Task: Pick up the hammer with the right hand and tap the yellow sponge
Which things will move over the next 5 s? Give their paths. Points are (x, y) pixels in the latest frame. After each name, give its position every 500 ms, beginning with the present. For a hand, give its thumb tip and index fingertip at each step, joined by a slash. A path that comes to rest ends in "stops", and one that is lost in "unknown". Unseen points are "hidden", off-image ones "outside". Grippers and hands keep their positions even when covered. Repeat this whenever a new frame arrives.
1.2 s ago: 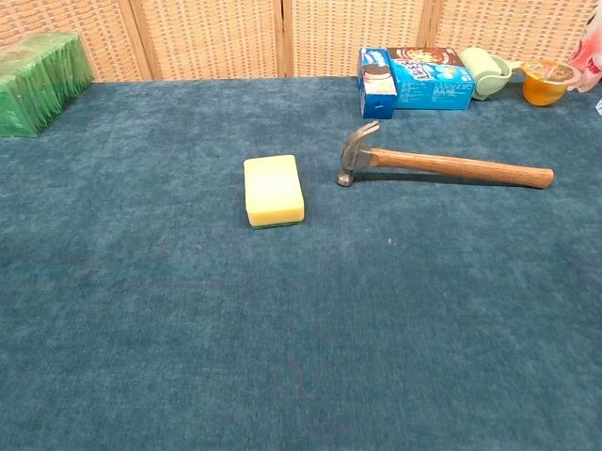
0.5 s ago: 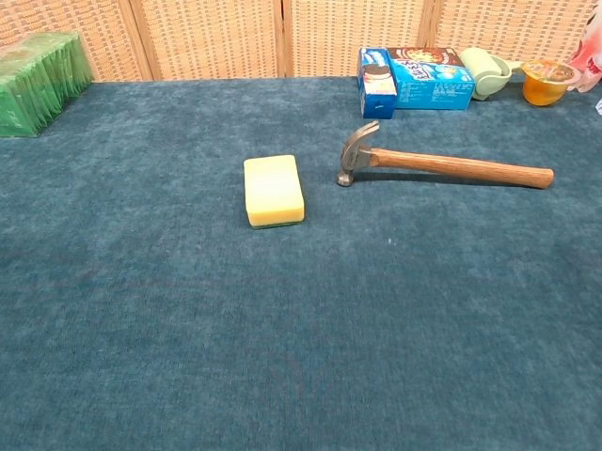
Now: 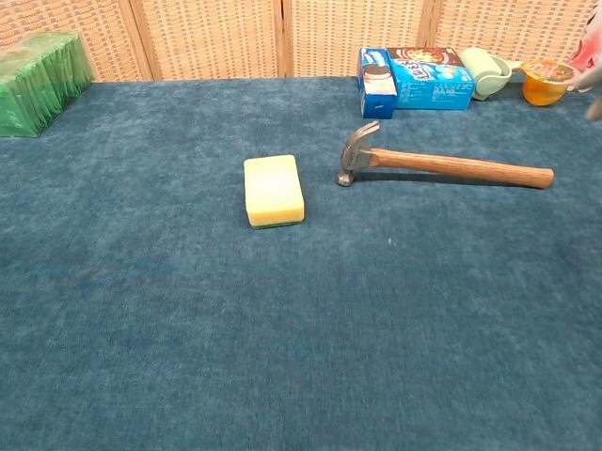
claw hammer with wooden handle: (438, 163) (438, 163) (438, 163) (439, 164) (440, 166) (437, 148) (429, 135) (408, 132) (377, 139) (374, 158) (398, 149)
five-fingered robot hand: (600, 163)/(569, 88) (524, 161)/(485, 96) (473, 172)/(443, 117) (445, 179)/(428, 149) (423, 177)/(421, 155) (406, 161)/(410, 139) (391, 150)/(398, 125) (369, 148)/(379, 119) (341, 155)/(352, 126) (339, 176)/(346, 148) (359, 168)/(367, 140)

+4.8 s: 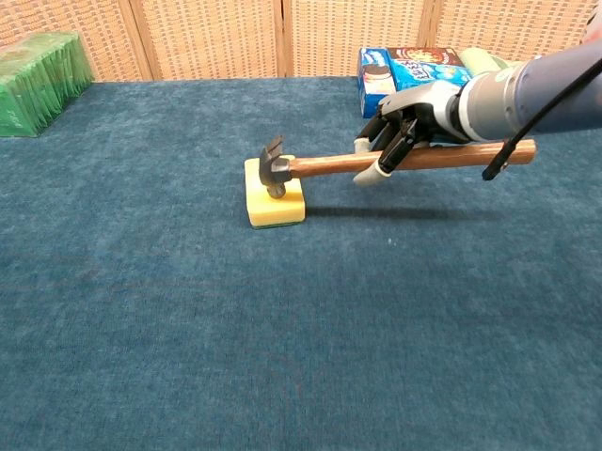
claw hammer with wooden handle: (392, 160) (406, 133) (406, 145) (418, 170) (397, 116) (430, 120) (493, 138) (501, 181) (489, 223) (487, 228) (487, 228)
five-fingered robot hand: (356, 180)/(362, 153) (363, 148)/(373, 121) (365, 161)/(375, 132) (383, 190)/(388, 160) (353, 130)/(370, 105) (389, 135)/(403, 106) (457, 153)/(468, 123) (470, 172)/(468, 131) (477, 152)/(461, 103) (498, 117)/(490, 87) outside

